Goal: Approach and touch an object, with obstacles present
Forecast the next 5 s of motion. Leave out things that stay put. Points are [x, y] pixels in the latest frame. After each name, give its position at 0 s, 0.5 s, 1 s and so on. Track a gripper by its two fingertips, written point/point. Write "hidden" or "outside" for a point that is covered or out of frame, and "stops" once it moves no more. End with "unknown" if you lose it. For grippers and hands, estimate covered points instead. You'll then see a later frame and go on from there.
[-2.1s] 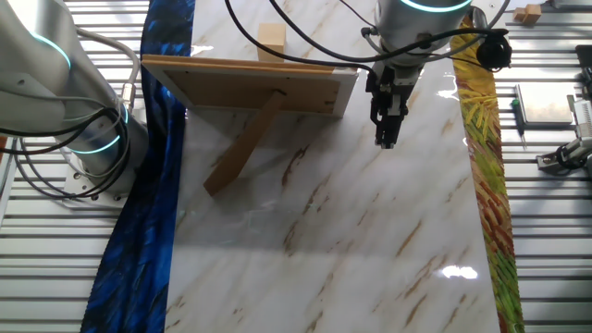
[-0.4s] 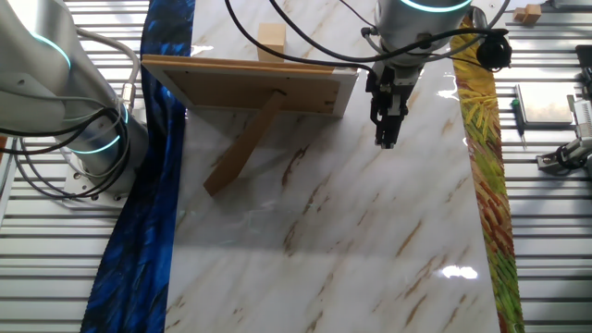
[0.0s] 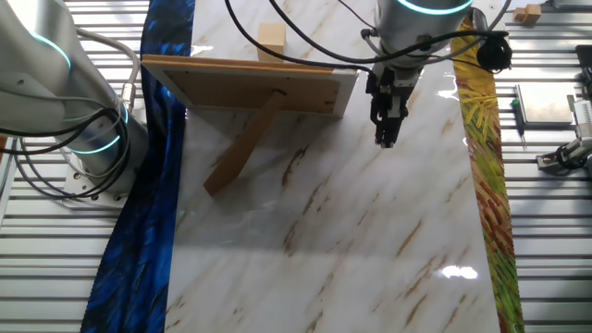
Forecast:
gripper: [376, 93]/[381, 141] [375, 106]/[378, 134] [377, 120]/[377, 121] stops

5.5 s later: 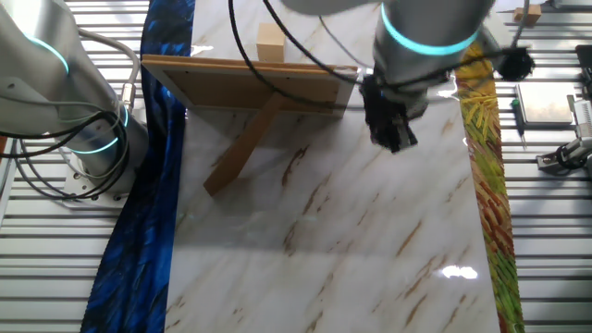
gripper: [377, 138]/[377, 138] [370, 175]/[370, 175] [363, 194]/[363, 194] [362, 195]/[362, 195] [355, 197]/[355, 197] [316, 207]/[316, 207] [294, 209]/[294, 209] [291, 211]/[291, 211] [288, 212]/[288, 212] [287, 217]/[287, 217] [285, 226]/[285, 226]

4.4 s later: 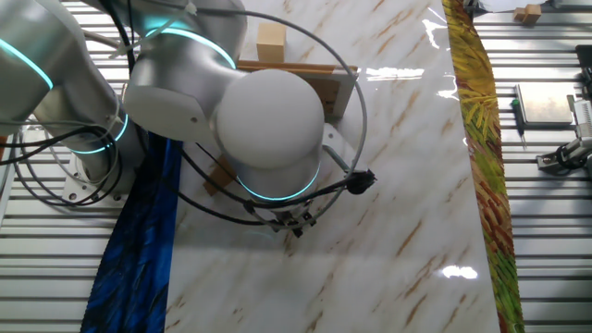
gripper: [287, 215]/[287, 215] [285, 226]/[285, 226] [284, 226]/[284, 226] [285, 226]/[285, 226] [284, 226]/[284, 226] [285, 226]/[285, 226] [285, 226]/[285, 226] [319, 227]/[319, 227] [371, 221]/[371, 221] [399, 196]/[399, 196] [397, 197]/[397, 197]

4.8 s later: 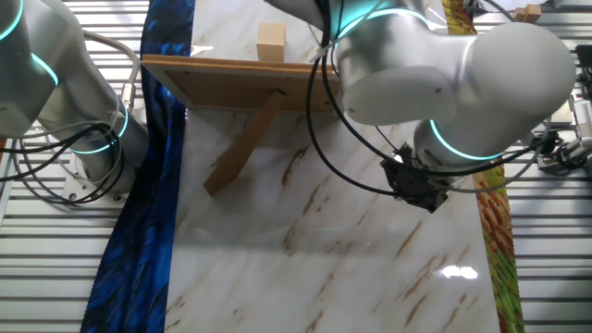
gripper: [399, 196]/[399, 196] [398, 197]/[398, 197] [398, 197]/[398, 197] [399, 196]/[399, 196] [433, 171]/[433, 171] [438, 138]/[438, 138] [438, 137]/[438, 137] [437, 137]/[437, 137] [434, 125]/[434, 125] [411, 96]/[411, 96] [396, 89]/[396, 89]

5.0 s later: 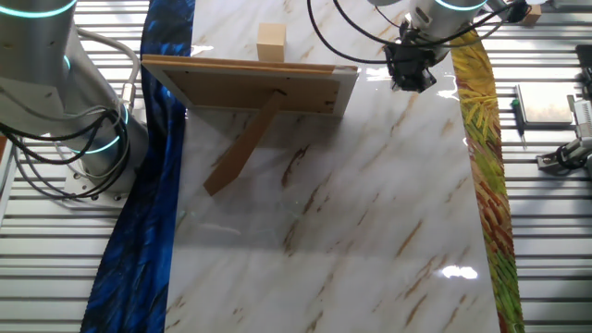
gripper: [396, 89]/[396, 89] [396, 90]/[396, 90] [389, 82]/[389, 82] [356, 59]/[356, 59] [343, 55]/[343, 55] [343, 55]/[343, 55] [331, 54]/[331, 54] [310, 52]/[310, 52] [298, 51]/[298, 51] [292, 45]/[292, 45] [288, 44]/[288, 44]

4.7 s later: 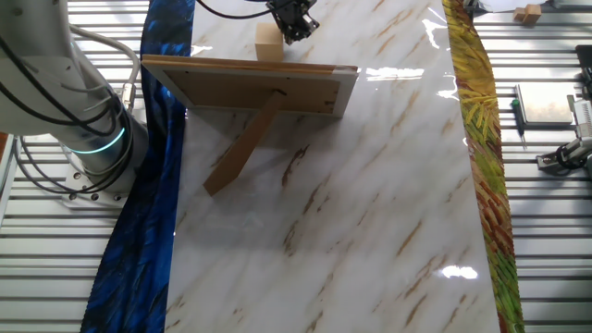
gripper: [289, 44]/[289, 44] [288, 44]/[288, 44] [288, 44]/[288, 44] [288, 44]/[288, 44] [288, 43]/[288, 43] [288, 44]/[288, 44] [301, 45]/[301, 45] [341, 52]/[341, 52] [354, 58]/[354, 58] [354, 57]/[354, 57] [377, 73]/[377, 73]

